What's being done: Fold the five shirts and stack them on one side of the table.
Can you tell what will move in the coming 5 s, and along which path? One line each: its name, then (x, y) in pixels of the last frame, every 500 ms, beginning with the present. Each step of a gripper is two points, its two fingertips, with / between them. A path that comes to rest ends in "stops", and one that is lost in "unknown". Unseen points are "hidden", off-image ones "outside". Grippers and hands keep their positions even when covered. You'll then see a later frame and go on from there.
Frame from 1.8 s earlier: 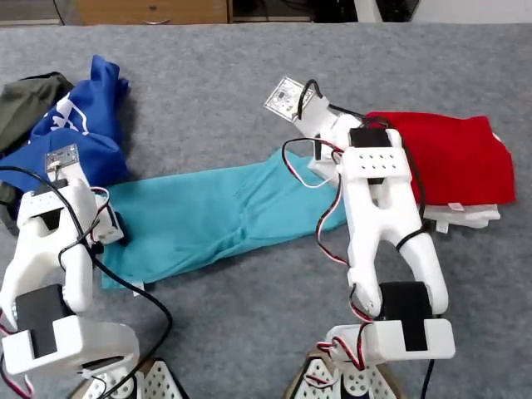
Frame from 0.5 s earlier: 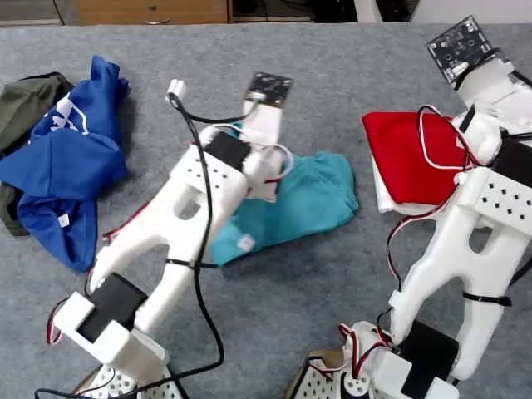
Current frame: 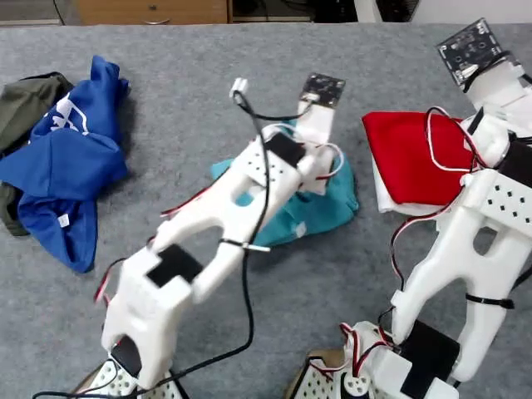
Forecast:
left gripper: (314, 186)/(309, 185) (338, 190)/(333, 188) (320, 141)/(289, 138) (288, 143)/(260, 142) (256, 145)/(231, 145) (231, 149)/(207, 151) (233, 161)/(205, 165) (234, 173)/(203, 180) (237, 172)/(205, 181) (244, 175)/(212, 185) (244, 175)/(214, 183)
right gripper: (467, 137)/(485, 125) (467, 137)/(485, 125) (432, 137)/(449, 123) (401, 163)/(419, 147) (371, 189)/(388, 171) (344, 211)/(363, 192) (332, 218)/(356, 202) (321, 224)/(349, 213) (321, 224)/(351, 218) (326, 223)/(343, 219) (329, 209)/(335, 209)

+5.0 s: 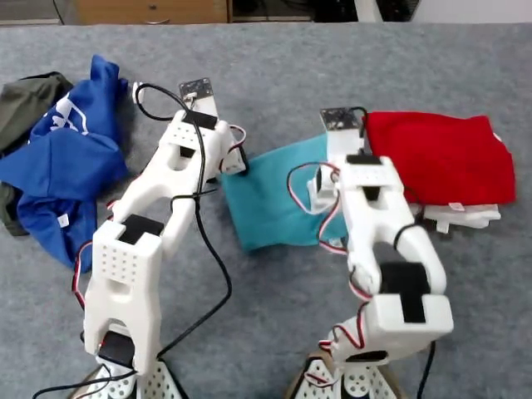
teal shirt: (291, 193) (292, 191) (308, 179) (368, 144) (422, 145) (441, 152) (441, 159) stops
blue shirt with white print: (72, 165) (72, 165) (72, 165) (72, 165) (72, 165) (72, 165) (72, 165) (72, 165) (72, 165) (75, 165) (101, 176)
left gripper: (244, 175)/(214, 183) (237, 174)/(227, 177) (252, 158)/(247, 159) (308, 125)/(303, 125) (359, 130)/(354, 130) (381, 136)/(369, 137) (353, 125)/(334, 125) (241, 99)/(211, 99) (88, 157)/(59, 164) (81, 212)/(66, 216) (113, 212)/(108, 213)
right gripper: (329, 209)/(335, 209) (333, 205)/(338, 204) (346, 193)/(351, 192) (404, 176)/(409, 176) (455, 182)/(459, 183) (477, 186)/(482, 187) (479, 188)/(496, 189) (435, 204)/(456, 203) (403, 249)/(424, 245) (395, 260)/(417, 253) (391, 260)/(411, 252)

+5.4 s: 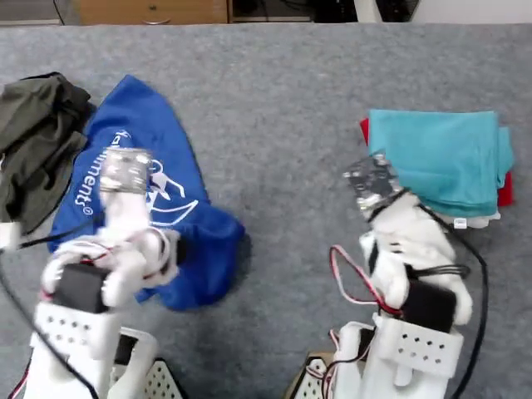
blue shirt with white print: (144, 204) (141, 214) (137, 223) (134, 232) (131, 237) (135, 238) (176, 208) (181, 212) (185, 215) stops
left gripper: (173, 256)/(168, 256) (134, 267)/(128, 268) (95, 278)/(88, 279) (62, 285)/(55, 288) (58, 278)/(45, 285) (65, 258)/(45, 268) (125, 211)/(100, 220) (130, 185)/(104, 194) (128, 161)/(101, 171) (105, 141)/(79, 159) (127, 120)/(106, 139)
right gripper: (381, 258)/(399, 248) (315, 237)/(332, 225) (249, 216)/(265, 203) (194, 205)/(209, 190) (183, 232)/(196, 220) (198, 233)/(203, 228) (254, 158)/(258, 155) (260, 199)/(266, 195) (270, 232)/(277, 226) (284, 220)/(297, 211) (282, 183)/(301, 170)

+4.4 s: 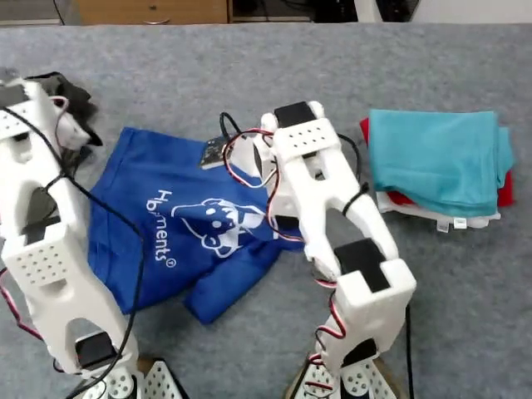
blue shirt with white print: (188, 219) (188, 219) (188, 219) (188, 219) (188, 219) (188, 219) (174, 217) (151, 213) (160, 236) (169, 259) (159, 270)
left gripper: (101, 145)/(73, 163) (123, 124)/(100, 143) (138, 116)/(119, 134) (141, 127)/(125, 140) (139, 135)/(130, 141) (137, 138)/(132, 141) (90, 129)/(86, 132) (13, 114)/(9, 117) (12, 194)/(7, 197) (10, 273)/(5, 277) outside
right gripper: (284, 228)/(296, 219) (282, 190)/(300, 178) (282, 167)/(304, 153) (284, 165)/(307, 152) (286, 165)/(309, 151) (288, 164)/(312, 150) (287, 166)/(310, 152) (283, 170)/(306, 156) (276, 220)/(294, 207) (269, 269)/(282, 258) (268, 260)/(282, 244)

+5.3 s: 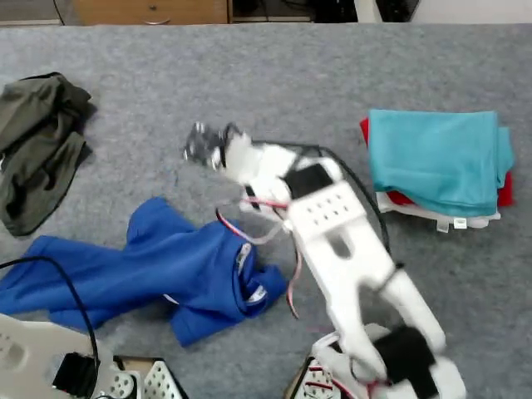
blue shirt with white print: (150, 273) (145, 276) (144, 272) (145, 264) (144, 263) (144, 265) (148, 271) (153, 273) stops
left gripper: outside outside outside outside outside outside (7, 269)/(3, 273) (18, 254)/(13, 257) (23, 249)/(19, 252) stops
right gripper: (258, 226)/(273, 206) (153, 233)/(166, 214) (171, 200)/(176, 193) (187, 168)/(197, 158) (165, 190)/(180, 173) (156, 212)/(173, 196) (175, 233)/(188, 218) (196, 247)/(208, 233) (202, 229)/(216, 215) (183, 196)/(198, 183) (186, 202)/(194, 195)

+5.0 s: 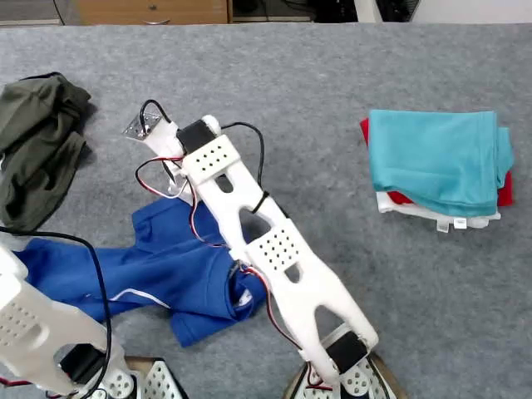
blue shirt with white print: (155, 271) (153, 268) (171, 220) (189, 172) (239, 181) (249, 170) (270, 216) (287, 281) (247, 212) (221, 179) (223, 179)
left gripper: (23, 249)/(19, 252) (19, 251)/(15, 254) outside outside outside (2, 249)/(0, 254) outside outside (13, 184)/(7, 187) (48, 83)/(42, 84) (88, 115)/(83, 116)
right gripper: (186, 202)/(194, 195) (190, 196)/(194, 192) (264, 124)/(275, 119) (339, 51)/(355, 46) (431, 6)/(463, 3) (416, 0)/(453, 0) (480, 27)/(517, 20) (524, 204)/(530, 199) (401, 21)/(427, 10) (279, 8)/(288, 6) (294, 30)/(301, 28)

